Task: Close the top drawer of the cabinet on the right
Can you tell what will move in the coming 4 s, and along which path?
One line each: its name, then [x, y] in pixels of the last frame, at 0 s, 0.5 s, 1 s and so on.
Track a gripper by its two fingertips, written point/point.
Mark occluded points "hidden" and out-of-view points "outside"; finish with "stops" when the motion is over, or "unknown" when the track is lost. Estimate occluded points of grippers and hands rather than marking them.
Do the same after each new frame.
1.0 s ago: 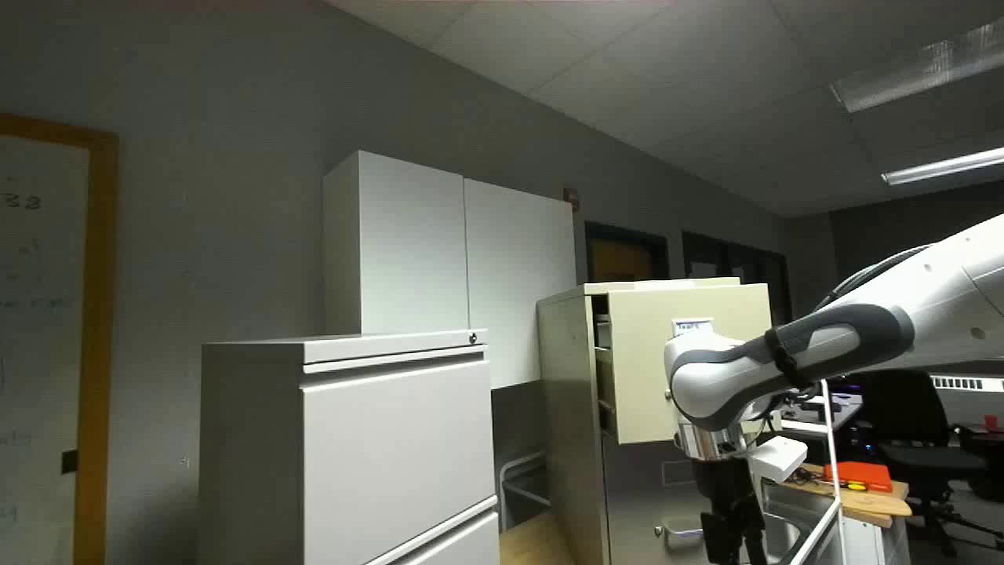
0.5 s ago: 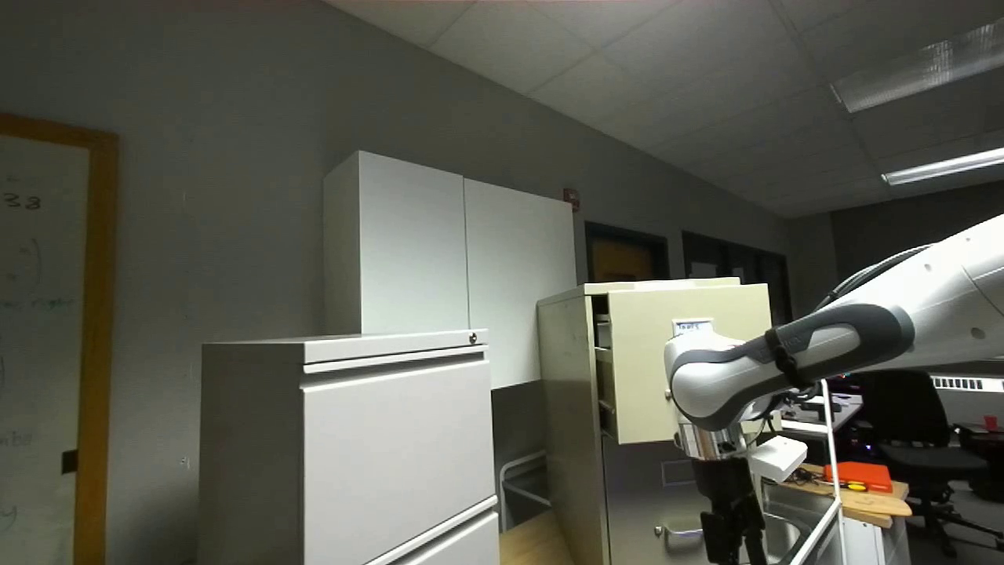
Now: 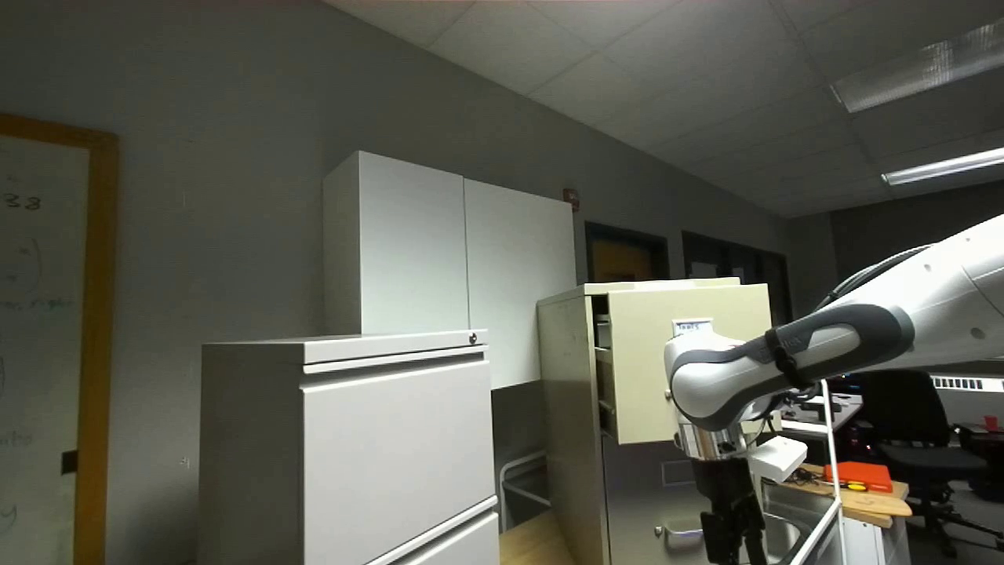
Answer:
gripper: outside outside [737, 525]/[720, 557] [690, 482]/[684, 496] [645, 440]/[645, 440] [636, 385]/[635, 385] [638, 354]/[637, 354] [634, 355]/[633, 355] [629, 360]/[629, 360]

